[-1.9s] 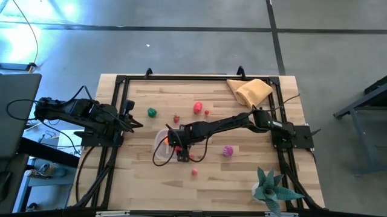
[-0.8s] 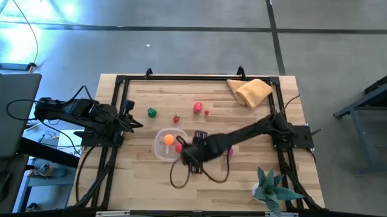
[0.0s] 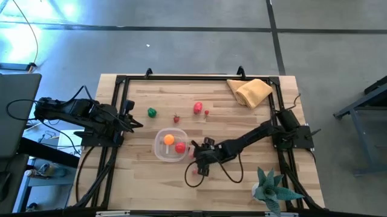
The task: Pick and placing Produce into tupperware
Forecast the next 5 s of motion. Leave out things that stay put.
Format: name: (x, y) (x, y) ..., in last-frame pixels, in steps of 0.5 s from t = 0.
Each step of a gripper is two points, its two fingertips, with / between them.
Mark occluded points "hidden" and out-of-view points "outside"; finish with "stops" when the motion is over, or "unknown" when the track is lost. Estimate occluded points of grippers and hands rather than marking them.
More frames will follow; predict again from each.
small pink-red berry: (191, 156) (191, 156) (191, 156) (191, 156) (191, 156) (192, 155) (188, 151) (182, 143) (178, 137) (178, 137) hidden
robot's right gripper: (195, 162)/(197, 153) (192, 161)/(194, 152) (191, 162)/(192, 153) (190, 161)/(191, 154) (190, 160)/(191, 155) (190, 159)/(190, 156) (189, 155)/(189, 152) (178, 140)/(178, 136) stops

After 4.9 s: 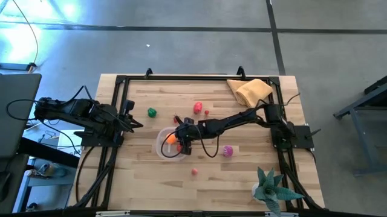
small pink fruit: (195, 172) (195, 172) (195, 172) (195, 172) (195, 172) (195, 172) (195, 172) (195, 172) (195, 172) (190, 165) (186, 158)
robot's right gripper: (177, 142)/(178, 136) (177, 143)/(177, 136) (193, 168)/(193, 160) (196, 169)/(197, 162) (198, 174)/(199, 166) (197, 176)/(198, 167) (194, 177)/(195, 168) (194, 177)/(194, 168) (193, 177)/(193, 168) (193, 176)/(193, 170) (192, 174)/(192, 168)

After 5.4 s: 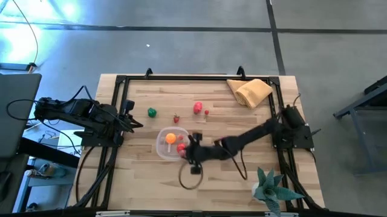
small pink fruit: (183, 153) (179, 139) (177, 132) (178, 133) stops
robot's right gripper: (182, 156)/(182, 150) (176, 136)/(177, 130) (177, 138)/(178, 133) (177, 139)/(177, 134) (176, 140)/(177, 133) (176, 140)/(177, 133) (192, 151)/(194, 144) (195, 151)/(197, 145) (193, 152)/(196, 145) (192, 153)/(194, 146) (191, 151)/(192, 144)

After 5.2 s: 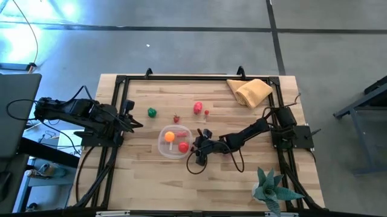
dark red berry: (193, 148) (193, 148) (193, 148) (196, 148) (193, 142) (182, 134) (181, 134) hidden hidden (184, 139) (184, 139)
robot's right gripper: (191, 151)/(192, 144) (191, 151)/(192, 146) (191, 149)/(191, 147) (193, 150)/(194, 147) (195, 144)/(196, 142) (181, 136)/(182, 134) (180, 135)/(181, 133) (182, 136)/(182, 133) (182, 137)/(183, 133) (181, 138)/(183, 132) (209, 145)/(213, 140)

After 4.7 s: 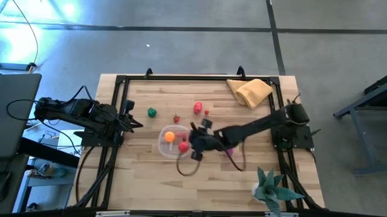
purple onion: (228, 151) hidden hidden hidden (228, 151) (228, 151) (228, 151) (228, 150) (228, 149) (224, 148) (213, 144)
robot's right gripper: (189, 140)/(191, 134) (216, 148)/(220, 143) (222, 156)/(229, 148) (225, 156)/(236, 146) (225, 157)/(236, 147) (223, 157)/(233, 147) (224, 156)/(233, 146) (225, 155)/(232, 147) (224, 154)/(230, 147) (224, 153)/(230, 147) (213, 150)/(219, 142)

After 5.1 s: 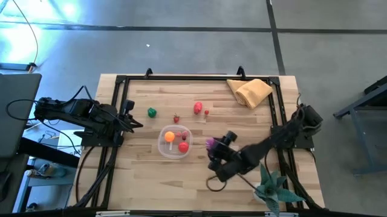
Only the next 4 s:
purple onion: (211, 143) (199, 138) (186, 133) (179, 130) (180, 132) (180, 132) (182, 132) (182, 133) hidden
robot's right gripper: (208, 148)/(213, 139) (181, 133)/(184, 123) (178, 134)/(180, 125) (179, 136)/(181, 127) (179, 137)/(181, 128) (179, 136)/(181, 128) (180, 137)/(182, 127) (178, 136)/(181, 124) (170, 149)/(170, 138)

